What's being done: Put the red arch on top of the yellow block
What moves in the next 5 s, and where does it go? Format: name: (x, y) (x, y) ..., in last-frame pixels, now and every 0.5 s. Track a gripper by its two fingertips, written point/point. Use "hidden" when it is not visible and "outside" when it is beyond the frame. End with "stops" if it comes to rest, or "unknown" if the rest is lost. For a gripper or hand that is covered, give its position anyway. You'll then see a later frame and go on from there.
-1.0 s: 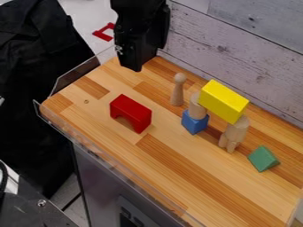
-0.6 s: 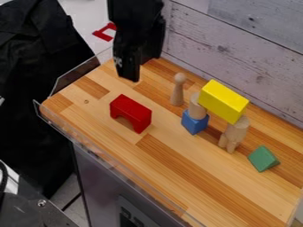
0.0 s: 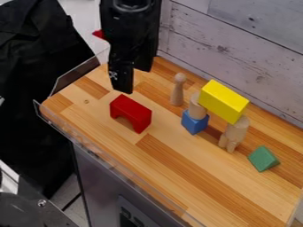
red arch block: (131, 113) (131, 113) (131, 113) (130, 115) (127, 107) (142, 62) (165, 4) (206, 45) (229, 64) (235, 75) (231, 80)
black robot gripper: (123, 91)/(143, 69) (118, 103)/(139, 85) (116, 108)/(136, 91) (113, 120)/(131, 103) (115, 116)/(131, 101) (129, 70)/(144, 56) (149, 11)/(166, 0) (190, 52)/(210, 36) (215, 71)/(233, 55) (223, 82)/(240, 66) (220, 86)/(236, 70)

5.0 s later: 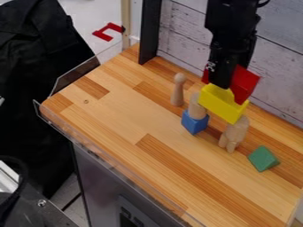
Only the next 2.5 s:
black robot gripper: (220, 86)/(236, 70) (218, 83)/(235, 67) (220, 89)/(235, 73) (218, 86)/(235, 71) (219, 69)/(240, 50) (197, 53)/(219, 29)

